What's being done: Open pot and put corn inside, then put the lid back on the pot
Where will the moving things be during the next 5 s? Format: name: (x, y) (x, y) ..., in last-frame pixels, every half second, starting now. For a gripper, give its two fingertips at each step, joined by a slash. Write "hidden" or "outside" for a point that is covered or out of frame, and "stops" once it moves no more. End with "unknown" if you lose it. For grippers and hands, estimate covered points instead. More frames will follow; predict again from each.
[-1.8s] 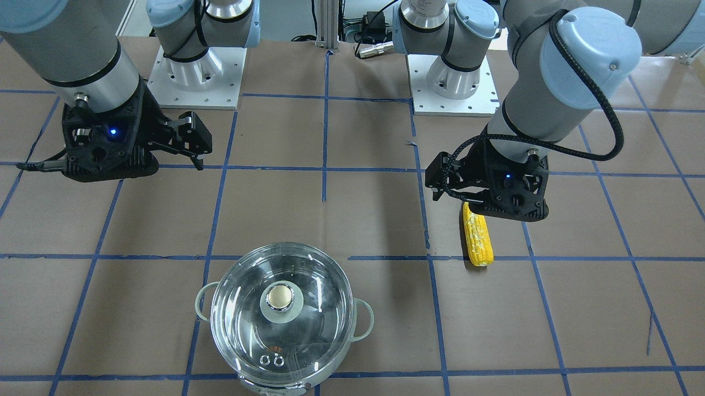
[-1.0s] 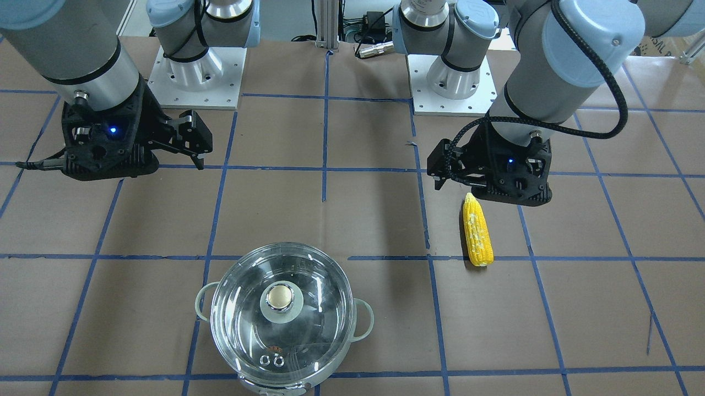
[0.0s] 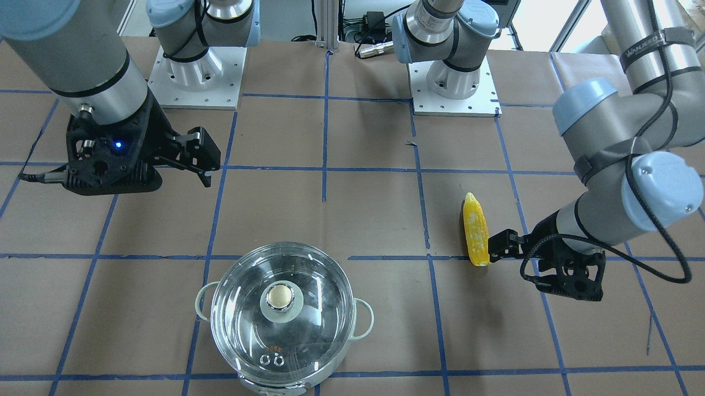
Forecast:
glass pot lid with knob: (282, 311) (282, 311) (282, 311) (282, 311) (273, 307) (264, 303) (205, 295) (118, 285) (99, 271) (89, 259) (89, 259)
yellow corn cob: (477, 230) (477, 230) (477, 230) (477, 230) (477, 230) (476, 231) (471, 224) (463, 212) (382, 253) (314, 291) (308, 303)
robot's left gripper: (536, 264)/(492, 256) (511, 260)/(471, 257) (499, 253)/(462, 252) (495, 242)/(459, 242) (492, 245)/(456, 244) (487, 247)/(462, 247) (489, 247)/(478, 247) (475, 234)/(463, 235) (384, 250)/(371, 252) (320, 291)/(307, 294) (309, 313)/(296, 317)
robot's right gripper: (210, 185)/(149, 189) (268, 253)/(210, 253) (302, 291)/(249, 289) (309, 297)/(259, 295) (298, 300)/(268, 298) (292, 294)/(262, 293) (217, 285)/(184, 287) (127, 274)/(94, 279) (102, 254)/(72, 259) (96, 247)/(68, 252) (97, 247)/(68, 251)

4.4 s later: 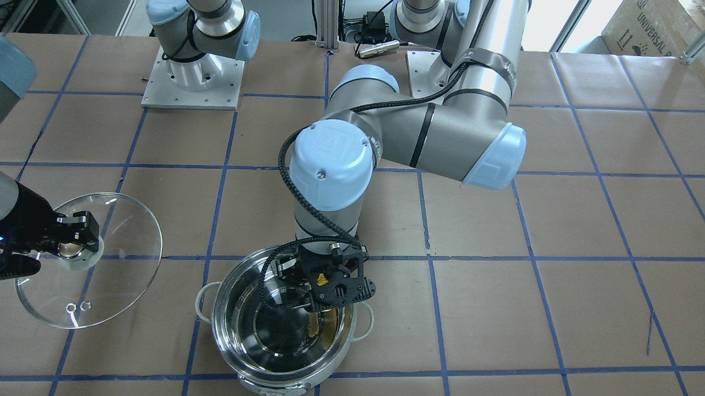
glass pot lid with knob: (89, 260) (89, 259) (89, 258) (89, 257) (100, 262) (112, 267) (151, 276) (205, 289) (259, 302) (273, 307) (278, 309)
yellow corn cob: (315, 288) (309, 300) (303, 312) (297, 323) (298, 321) (299, 317) stops
robot's left gripper: (329, 283)/(316, 286) (309, 310)/(296, 314) (310, 320)/(298, 324) (325, 321)/(286, 333) (347, 324)/(296, 336) (418, 299)/(367, 304) (481, 225)/(430, 227) (506, 191)/(454, 190) (509, 181)/(458, 180) (511, 171)/(459, 169) (511, 165)/(460, 164)
robot's right gripper: (97, 248)/(68, 253) (97, 247)/(68, 251) (96, 246)/(68, 251) (97, 246)/(68, 251) (92, 248)/(62, 252) (109, 248)/(76, 252) (171, 269)/(138, 270) (248, 292)/(217, 290) (282, 294)/(254, 290) (290, 299)/(262, 295) (293, 299)/(265, 295)

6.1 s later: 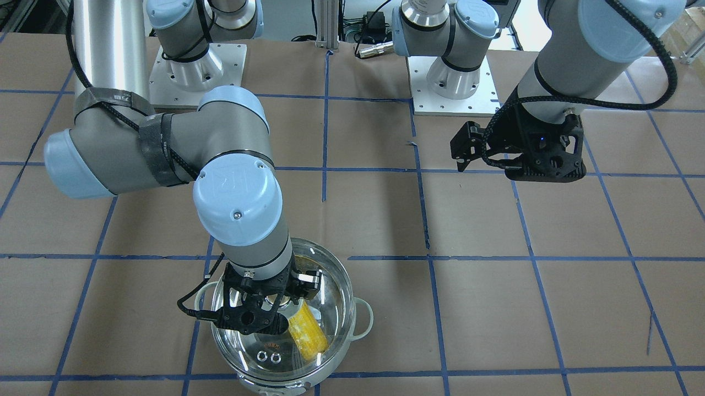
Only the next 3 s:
robot's right gripper: (296, 298)/(269, 295) (296, 302)/(269, 299) (296, 304)/(269, 301) (306, 300)/(254, 295) (266, 257)/(209, 261) (203, 187)/(145, 193) (191, 161)/(132, 165)

